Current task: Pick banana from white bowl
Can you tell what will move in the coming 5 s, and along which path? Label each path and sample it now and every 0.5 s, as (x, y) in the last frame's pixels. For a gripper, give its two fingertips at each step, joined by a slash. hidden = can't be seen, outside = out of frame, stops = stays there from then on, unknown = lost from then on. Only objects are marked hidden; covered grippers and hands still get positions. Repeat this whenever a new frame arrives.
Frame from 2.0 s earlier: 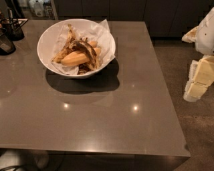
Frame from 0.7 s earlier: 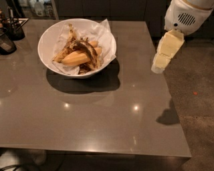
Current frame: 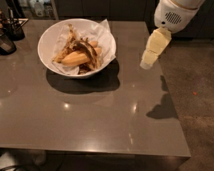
robot gripper: (145, 67)/(159, 27) (127, 67)/(145, 30) (119, 67)/(137, 32) (111, 64)/(131, 29) (106, 62)/(126, 28) (101, 62)/(121, 28) (96, 62)/(116, 28) (92, 61)/(113, 30) (89, 60)/(110, 32) (85, 60)/(108, 34) (81, 60)/(105, 35)

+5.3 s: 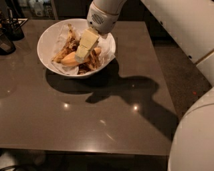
dark overripe banana: (86, 51) (86, 51) (86, 51) (86, 51) (86, 51) (85, 51) (84, 51) (84, 52) (82, 50) (76, 49) (74, 50)
yellow banana: (80, 58) (80, 58) (80, 58) (80, 58) (80, 58) (79, 56) (75, 59) (75, 61) stops
robot gripper: (79, 60)/(103, 36) (77, 62)/(103, 39) (78, 62)/(102, 42) (78, 62)/(101, 44) (81, 62)/(99, 48) (87, 61)/(98, 52) (90, 59)/(96, 52) (89, 57)/(95, 51) (87, 54)/(93, 49) (82, 54)/(89, 48) (80, 56)/(87, 50)

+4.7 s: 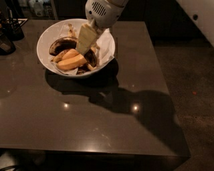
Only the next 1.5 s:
dark overripe banana: (74, 48) (73, 51) (72, 54) (72, 55)
robot gripper: (81, 54)/(88, 48) (80, 57)/(87, 51) (80, 61)/(87, 54) (79, 63)/(87, 56)

